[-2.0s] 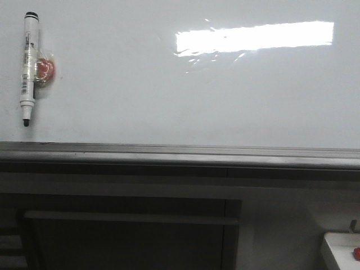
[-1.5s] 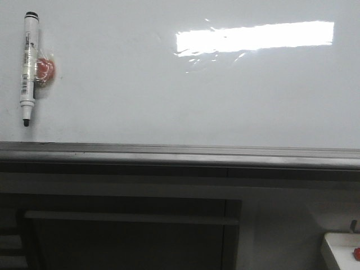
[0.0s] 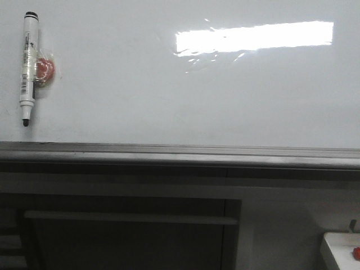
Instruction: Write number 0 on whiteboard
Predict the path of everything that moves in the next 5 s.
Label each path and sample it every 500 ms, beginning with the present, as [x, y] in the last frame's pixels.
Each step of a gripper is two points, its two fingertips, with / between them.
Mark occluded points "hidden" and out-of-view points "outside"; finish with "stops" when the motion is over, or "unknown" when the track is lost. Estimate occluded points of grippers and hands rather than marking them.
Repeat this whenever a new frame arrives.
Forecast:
white marker with taped red magnet: [30, 69] [30, 69] [30, 69] [30, 69] [35, 72] [39, 75] [66, 64] [93, 45] [127, 73] [127, 70] [125, 75]
left black gripper: outside outside outside outside outside outside [68, 100]/[58, 89] [81, 97]/[66, 65] [106, 133]/[91, 93] [108, 132]/[92, 90] [108, 138]/[93, 93]
right black gripper: outside outside outside outside outside outside outside [258, 18]/[245, 0] [232, 5]/[217, 0] [170, 52]/[153, 25] [178, 46]/[163, 20]

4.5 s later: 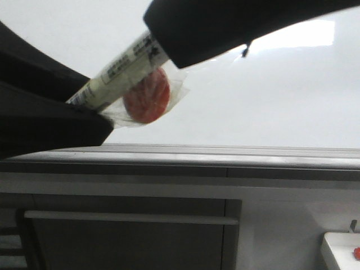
white marker with taped red magnet: [127, 70] [125, 75] [135, 35] [139, 10] [144, 16] [154, 29] [146, 37] [138, 46] [133, 53] [142, 34] [157, 55]
right black gripper: [170, 52]/[153, 25] [178, 46]/[163, 20] outside outside [172, 5]/[170, 1] [174, 16]/[172, 6] [163, 24]/[161, 13] [152, 32]/[149, 21] [145, 39]/[141, 28] [156, 19]/[153, 8] [174, 41]/[170, 29]

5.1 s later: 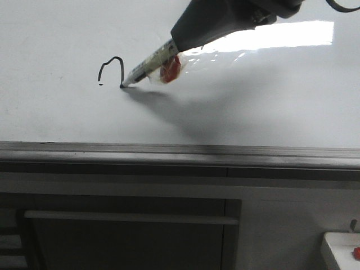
white marker with taped red magnet: [160, 60] [130, 67] [130, 38] [119, 54] [101, 59] [79, 49] [66, 40] [31, 22] [9, 54] [18, 62] [17, 63]
left black gripper: outside outside outside outside outside [66, 100]/[54, 59] [65, 89]/[50, 60] [44, 66]/[29, 51] [24, 83]/[17, 38] [33, 89]/[33, 42] outside
right black gripper: [177, 46]/[173, 34] [143, 54]/[138, 42] [143, 23]/[139, 11] [140, 34]/[132, 18] [129, 35]/[116, 17] [112, 21]/[98, 6] [108, 9]/[97, 2] outside outside outside outside

